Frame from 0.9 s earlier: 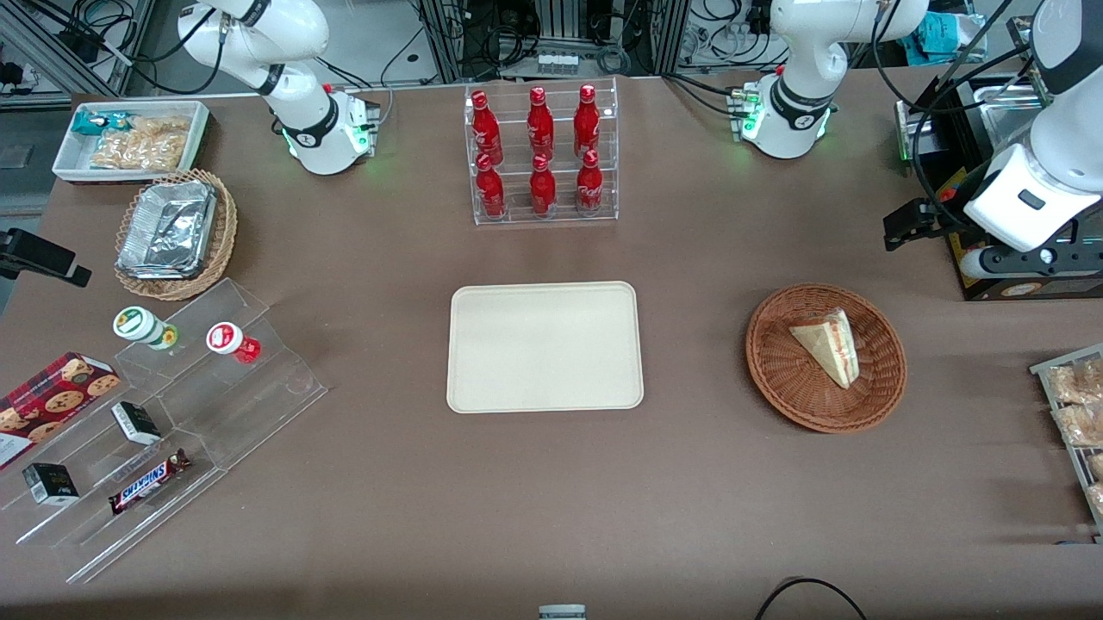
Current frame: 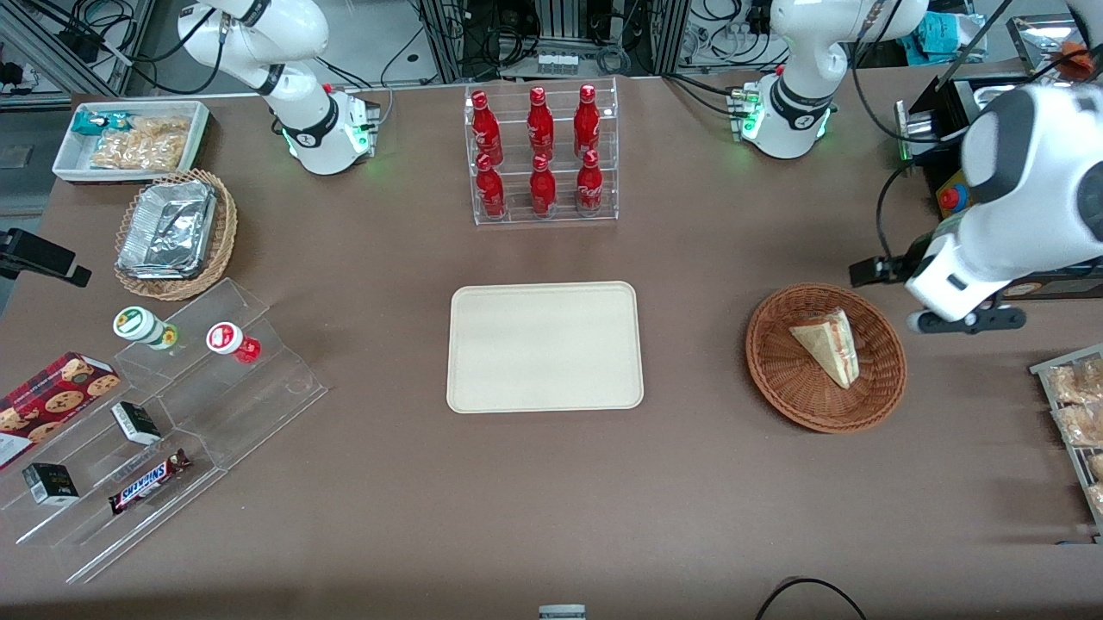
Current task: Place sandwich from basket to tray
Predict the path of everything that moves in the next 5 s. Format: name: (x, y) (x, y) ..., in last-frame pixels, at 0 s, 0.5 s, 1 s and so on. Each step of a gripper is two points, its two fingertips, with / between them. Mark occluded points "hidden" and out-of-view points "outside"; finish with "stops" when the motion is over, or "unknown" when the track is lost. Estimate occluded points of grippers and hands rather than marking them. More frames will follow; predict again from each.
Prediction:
triangular sandwich: (827, 346) (827, 346) (827, 346) (830, 343) (834, 340) (814, 331) (710, 339) (607, 353) (573, 350) (544, 347) (539, 344)
gripper: (857, 280)/(916, 276) (830, 319)/(879, 311) (831, 344)/(864, 314) (819, 345)/(849, 313) (827, 339)/(838, 328) (816, 314)/(822, 310) (718, 309)/(726, 308) (611, 326)/(619, 325) (557, 331)/(564, 330) (543, 324)/(550, 322) (524, 328)/(556, 320)

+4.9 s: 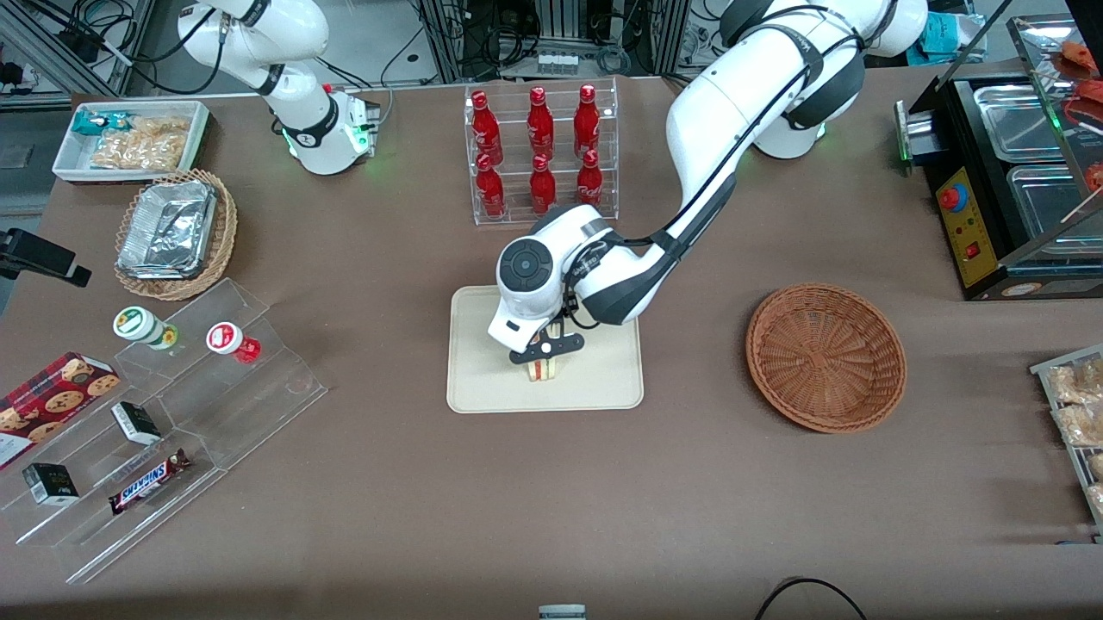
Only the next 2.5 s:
gripper: (528, 327)/(554, 320) (546, 328)/(594, 312) (631, 332)/(681, 312) (696, 297)/(750, 284) (773, 254)/(832, 252) (881, 239)/(948, 241)

